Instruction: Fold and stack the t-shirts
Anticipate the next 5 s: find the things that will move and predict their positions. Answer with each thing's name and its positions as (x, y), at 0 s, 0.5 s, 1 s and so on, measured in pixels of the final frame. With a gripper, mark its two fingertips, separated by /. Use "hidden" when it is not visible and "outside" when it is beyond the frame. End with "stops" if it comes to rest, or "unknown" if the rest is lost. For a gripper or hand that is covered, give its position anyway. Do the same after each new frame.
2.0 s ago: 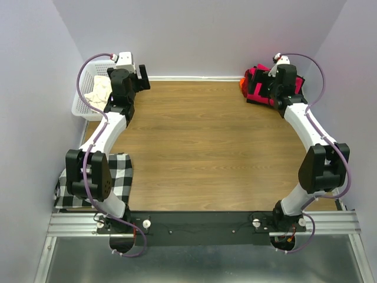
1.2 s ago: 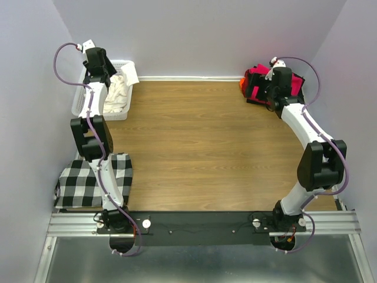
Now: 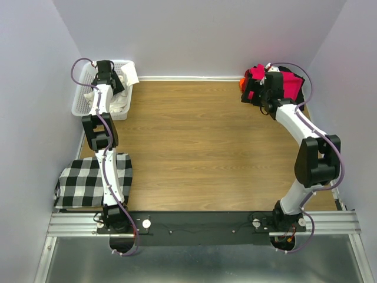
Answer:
cream white t-shirt: (112, 91) (112, 91) (113, 90) (121, 81) (163, 65) (175, 86) (171, 127) (166, 123) (165, 123) (167, 120) (169, 117)
robot's left gripper: (110, 95)/(119, 91) (117, 93)/(117, 93) (119, 84)/(119, 84) (129, 43)/(129, 43) (149, 2)/(149, 2) (159, 14)/(159, 14) (166, 76)/(166, 76) (158, 67)/(158, 67) (155, 75)/(155, 75) (151, 80)/(151, 80) (147, 80)/(147, 80)
robot's right gripper: (243, 97)/(259, 100) (242, 94)/(258, 97) (242, 94)/(259, 97) (244, 93)/(260, 97) (247, 93)/(265, 97) (247, 100)/(264, 103) (225, 117)/(240, 116) (188, 140)/(201, 134) (180, 142)/(189, 137) (180, 147)/(184, 145) (189, 141)/(189, 141)

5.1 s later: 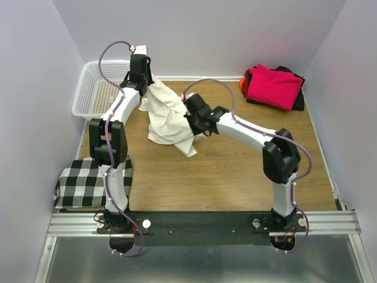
cream white t-shirt: (170, 117) (193, 95) (188, 75) (187, 61) (187, 106) (196, 115) (199, 119) stops
robot's left gripper: (146, 77)/(146, 77) (144, 66)/(144, 66) (139, 49)/(139, 49) (118, 10)/(118, 10) (172, 55)/(172, 55) (177, 83)/(191, 85) (166, 85)/(182, 87) (165, 126)/(179, 127) (161, 149)/(174, 148) (163, 157)/(172, 156) (168, 157)/(177, 157)
robot's right gripper: (196, 129)/(196, 129) (241, 76)/(241, 76) (268, 56)/(268, 56) (290, 49)/(290, 49) (268, 99)/(268, 99) (260, 118)/(260, 118) (252, 120)/(252, 120) (248, 120)/(248, 120) stops

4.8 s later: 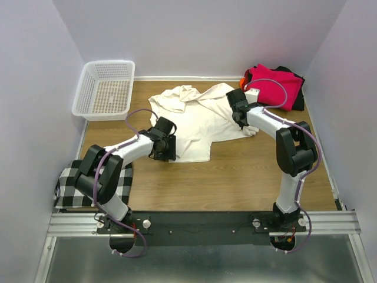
cream white t-shirt: (199, 119) (199, 119) (199, 119) (199, 119) (198, 119) (195, 115) (193, 113) stops
robot's left gripper: (166, 159)/(175, 159) (169, 156)/(175, 156) (168, 159)/(174, 159) (171, 159)/(172, 160) (158, 148)/(158, 148) (129, 123)/(129, 123) (134, 121)/(134, 121) (131, 118)/(131, 118) stops
robot's right gripper: (247, 121)/(247, 121) (248, 121)/(248, 121) (248, 121)/(248, 121) (248, 122)/(248, 122) (248, 121)/(248, 121) (249, 120)/(250, 120) (247, 118)/(258, 121) (257, 126)/(265, 129) (258, 126)/(263, 131) (253, 122)/(257, 127) (250, 124)/(254, 128)

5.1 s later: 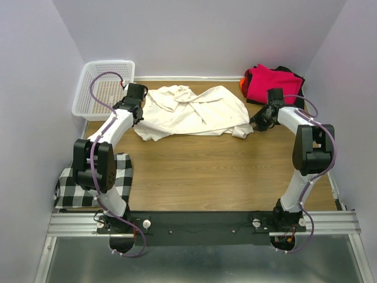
cream white t-shirt: (193, 112) (193, 112) (193, 112) (193, 112) (193, 112) (193, 112) (197, 94) (201, 74) (196, 77) (192, 89) (199, 70)
robot's left gripper: (131, 119)/(131, 119) (132, 116)/(132, 116) (132, 117)/(132, 117) (133, 117)/(133, 117) (133, 117)/(133, 117) (133, 116)/(133, 116) (129, 82)/(129, 82) (120, 26)/(120, 26) outside outside outside
robot's right gripper: (250, 124)/(253, 128) (257, 126)/(261, 129) (257, 132)/(264, 135) (251, 127)/(260, 130) (248, 123)/(254, 125) (249, 124)/(249, 124) (269, 87)/(269, 87) (290, 40)/(290, 40) (313, 37)/(313, 37) (293, 40)/(293, 40) (288, 39)/(288, 39)

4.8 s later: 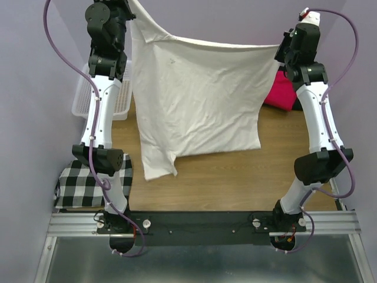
cream white t-shirt: (196, 95) (196, 77) (192, 91) (188, 104) (195, 87) (197, 80) (205, 116) (207, 121) stops
robot's left gripper: outside outside outside outside outside (126, 59)/(126, 59) (138, 130)/(138, 130) (139, 133)/(139, 133) (142, 134)/(142, 134) (152, 132)/(152, 132) (152, 124)/(152, 124)
robot's right gripper: (282, 48)/(282, 48) (301, 42)/(301, 42) (320, 43)/(320, 43) (294, 40)/(294, 40) (296, 29)/(296, 29) (272, 102)/(272, 102) (280, 145)/(280, 145) (278, 162)/(278, 162) (279, 160)/(279, 160) (281, 159)/(281, 159) (280, 146)/(280, 146)

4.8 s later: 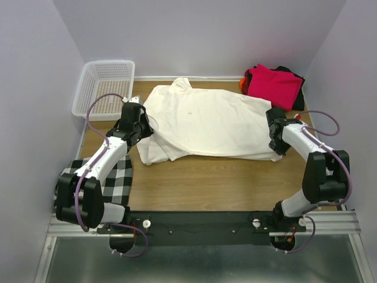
robot's left gripper: (152, 129)/(152, 129) (151, 120)/(151, 120) (153, 111)/(153, 111) (158, 106)/(158, 106) (169, 103)/(169, 103) (166, 101)/(171, 102) (151, 106)/(169, 106) (148, 133)/(166, 130) (149, 140)/(166, 136) (139, 134)/(155, 129) (138, 136)/(153, 131)
robot's right gripper: (281, 154)/(281, 154) (277, 144)/(277, 144) (277, 139)/(277, 139) (277, 141)/(277, 141) (276, 142)/(276, 142) (275, 142)/(277, 143) (275, 129)/(282, 134) (256, 137)/(264, 140) (246, 142)/(254, 145) stops

